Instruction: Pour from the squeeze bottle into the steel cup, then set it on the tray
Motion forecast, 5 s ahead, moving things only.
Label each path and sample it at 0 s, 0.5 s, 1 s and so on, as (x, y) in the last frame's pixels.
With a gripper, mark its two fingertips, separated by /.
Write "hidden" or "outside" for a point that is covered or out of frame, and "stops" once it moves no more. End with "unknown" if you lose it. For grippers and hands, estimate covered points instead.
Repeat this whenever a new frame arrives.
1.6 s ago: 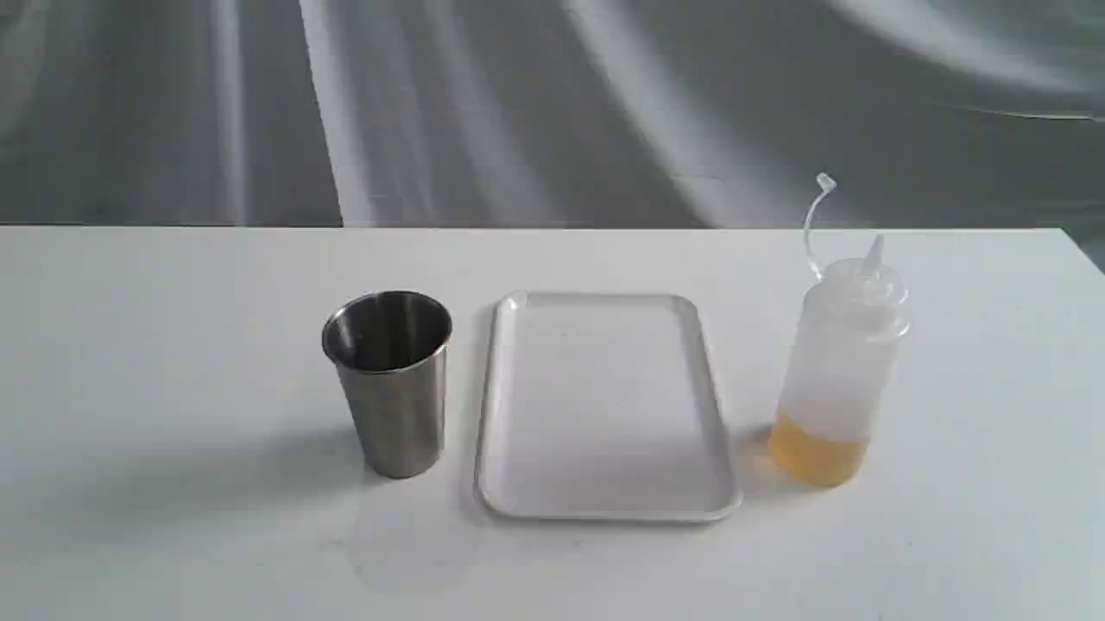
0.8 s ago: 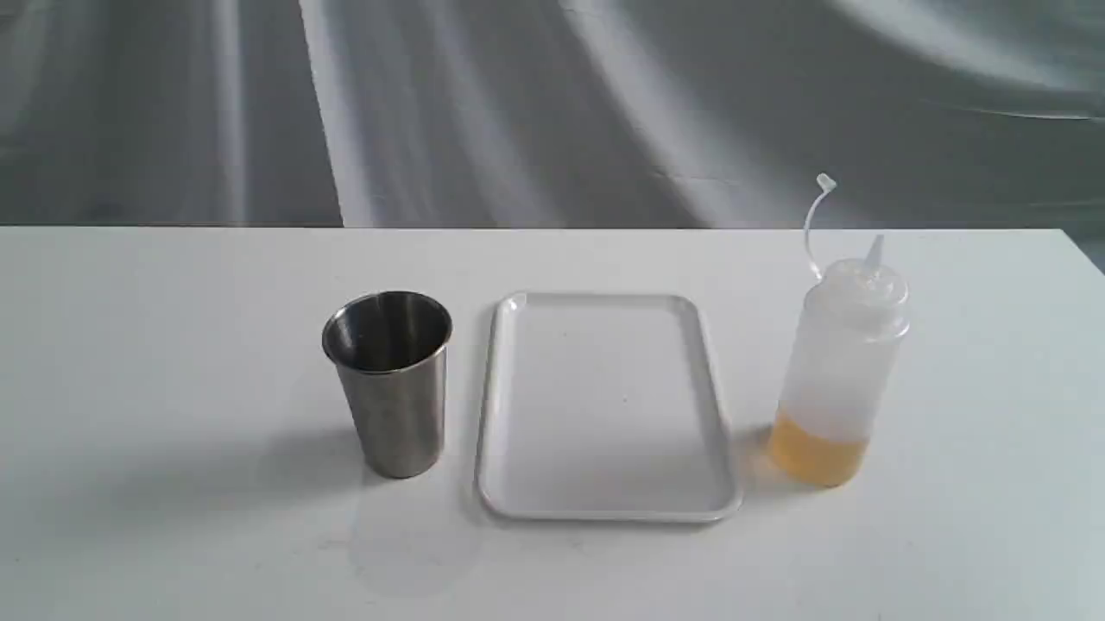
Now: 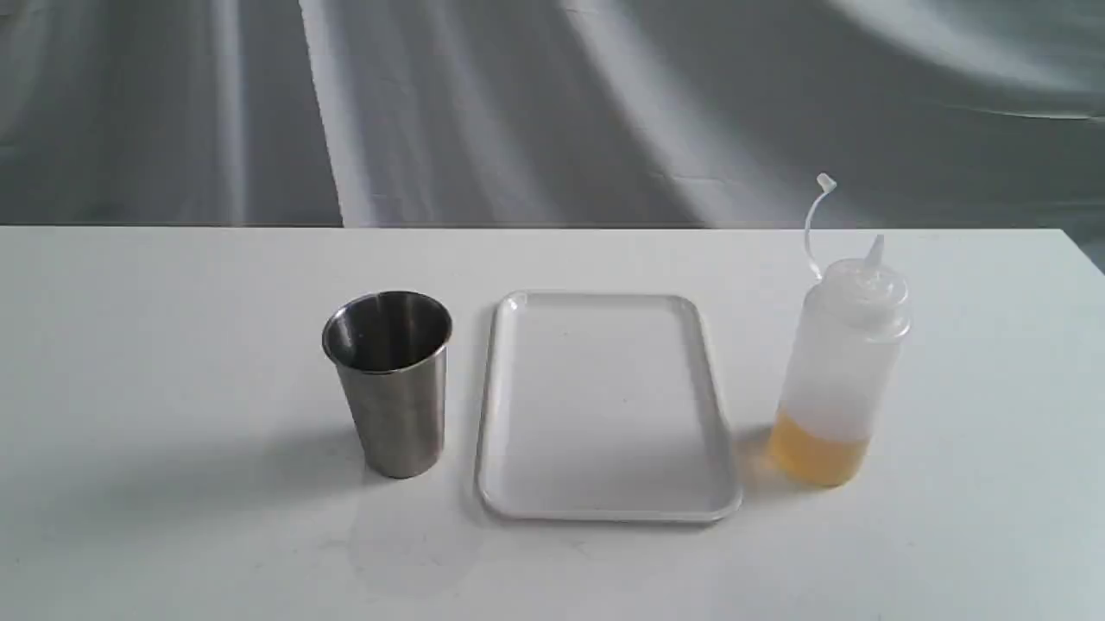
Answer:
translucent squeeze bottle with amber liquid: (841, 367) (841, 367) (841, 367) (841, 367) (841, 367) (844, 366) (846, 365) (851, 362) (856, 358) (858, 356) (859, 338)
robot's right gripper: outside (937, 300)/(937, 300) (904, 457)/(904, 457) (909, 473)/(911, 472) (838, 483)/(981, 468) (825, 473)/(969, 461) (789, 430)/(922, 425) (810, 377)/(941, 380) (785, 348)/(909, 351) (789, 347)/(904, 350) (801, 346)/(887, 347)

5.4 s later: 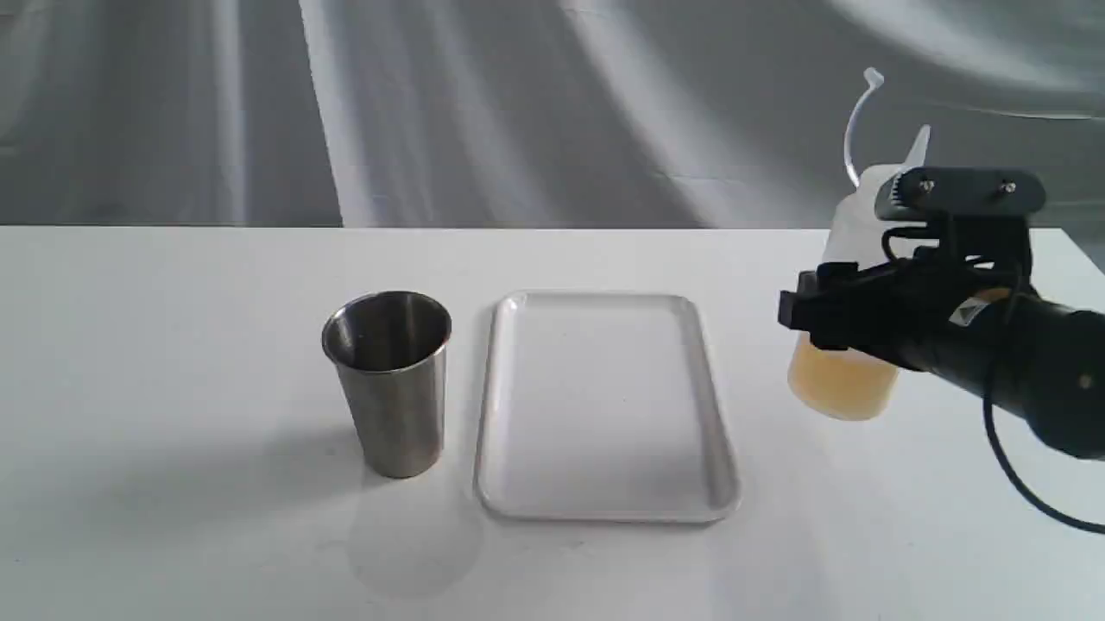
translucent squeeze bottle with amber liquid: (868, 290) (898, 221) (855, 72) (666, 149) (547, 201) (538, 202) (542, 203) (543, 234) (549, 244) (542, 252) (538, 261)
robot's right gripper: (809, 284)/(900, 285) (826, 237)/(926, 212) (772, 84)/(879, 41) (620, 164)/(705, 94) (519, 244)/(573, 161) (524, 249)/(569, 163) (522, 244)/(558, 154) (517, 277)/(549, 187) (544, 282)/(570, 192) (538, 285)/(563, 195) (531, 306)/(553, 217)

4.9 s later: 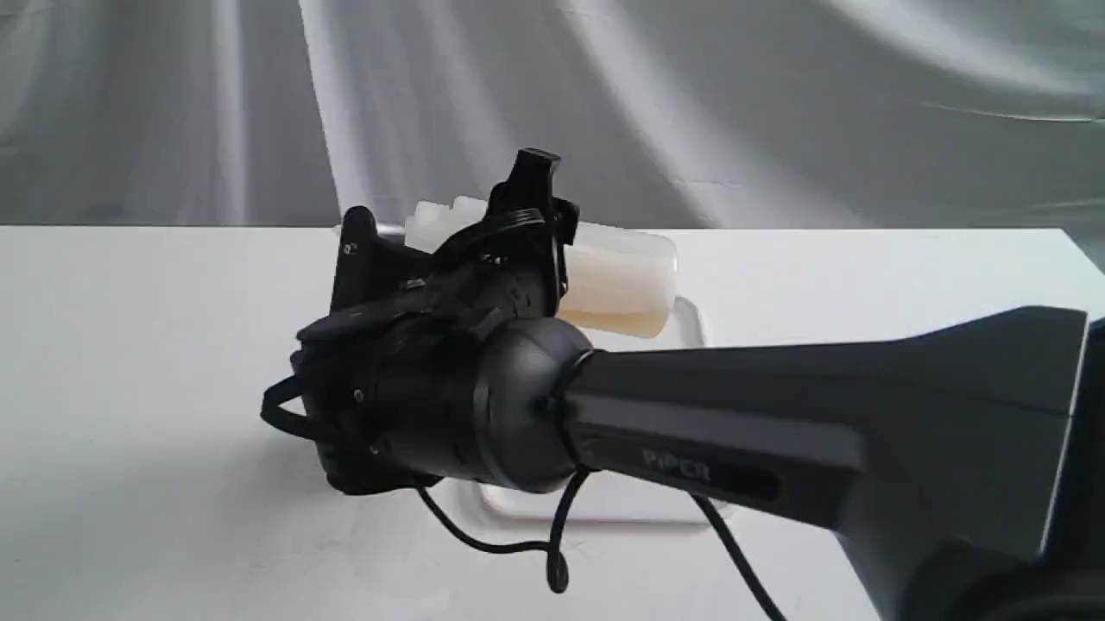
translucent squeeze bottle with amber liquid: (540, 264) (529, 251) (522, 236) (534, 196) (545, 144) (548, 130) (550, 125) (554, 121) (556, 117) stops
robot's right gripper: (536, 303)/(558, 214) (529, 288)/(545, 197) (532, 271)/(529, 177) (547, 250)/(535, 156) (560, 169)/(540, 70) (562, 168)/(538, 70) (569, 167)/(531, 72) (577, 164)/(523, 75) (577, 158)/(519, 72) stops

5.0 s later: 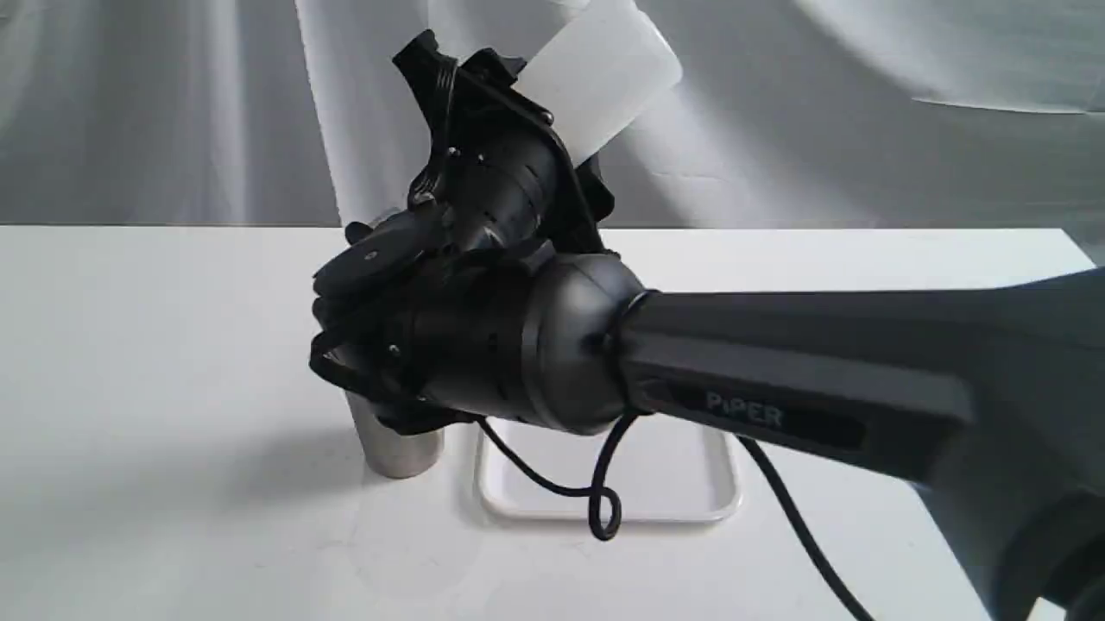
translucent squeeze bottle with amber liquid: (556, 110) (556, 115) (554, 126) (554, 145) (559, 175) (571, 207) (605, 172) (639, 138) (648, 159) (641, 217) (632, 273)
robot's right gripper: (580, 151)/(513, 70) (580, 151)/(513, 70) (577, 171)/(527, 81) (570, 189)/(543, 92) (572, 216)/(556, 118) (567, 260)/(579, 164) (562, 180)/(631, 97) (551, 121)/(651, 50) (661, 141)/(778, 101) (597, 256)/(690, 236) (573, 285)/(655, 260)

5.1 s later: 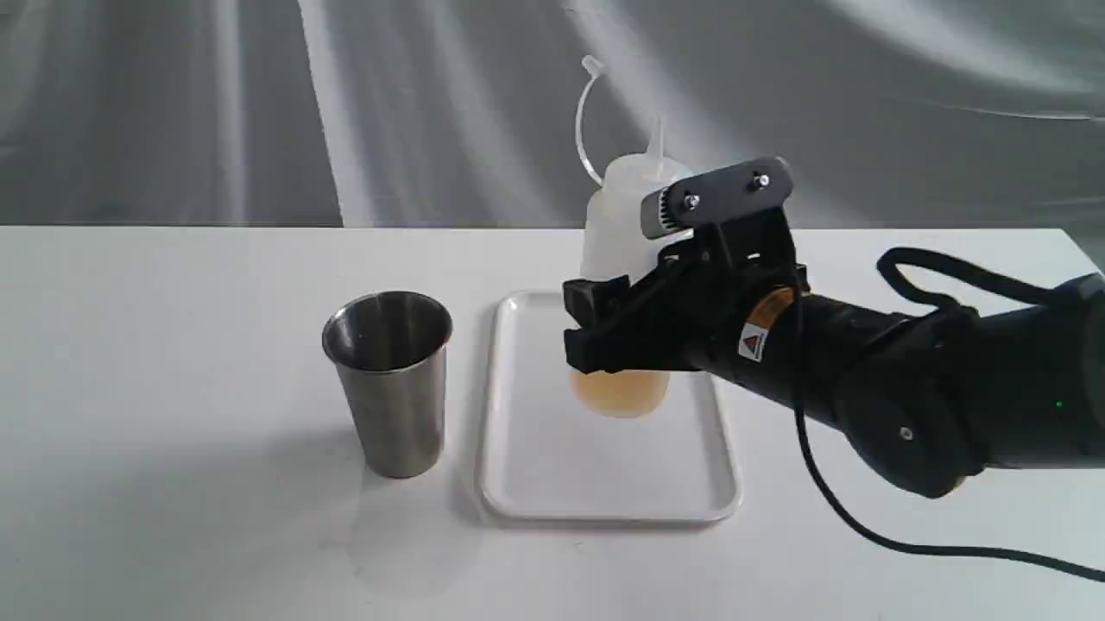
translucent squeeze bottle with amber liquid: (628, 283) (628, 300) (611, 300) (611, 317) (612, 329) (614, 334) stops
robot's right gripper: (574, 294)/(654, 270) (576, 314)/(652, 288) (563, 315)/(637, 293) (565, 333)/(638, 311) (566, 342)/(639, 321) (566, 343)/(639, 321) (548, 356)/(660, 321) (580, 269)/(709, 226) (757, 362)/(916, 303) (873, 347)/(965, 312) (922, 324)/(922, 324)

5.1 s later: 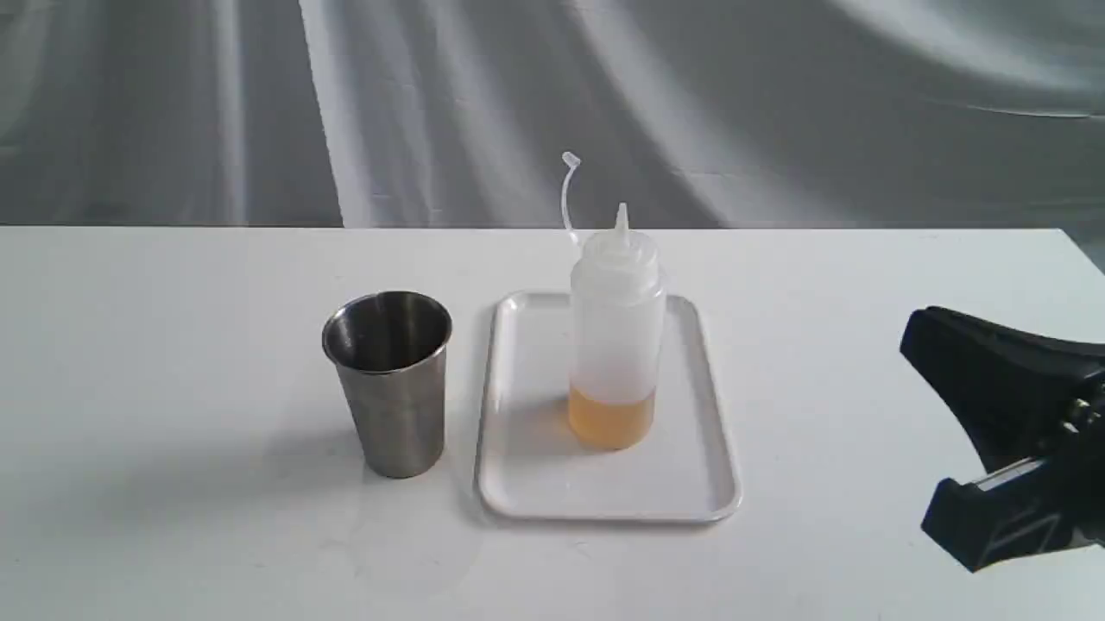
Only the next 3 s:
robot's right gripper: (922, 324)/(922, 324) (1083, 275)/(1083, 275) outside outside outside stops

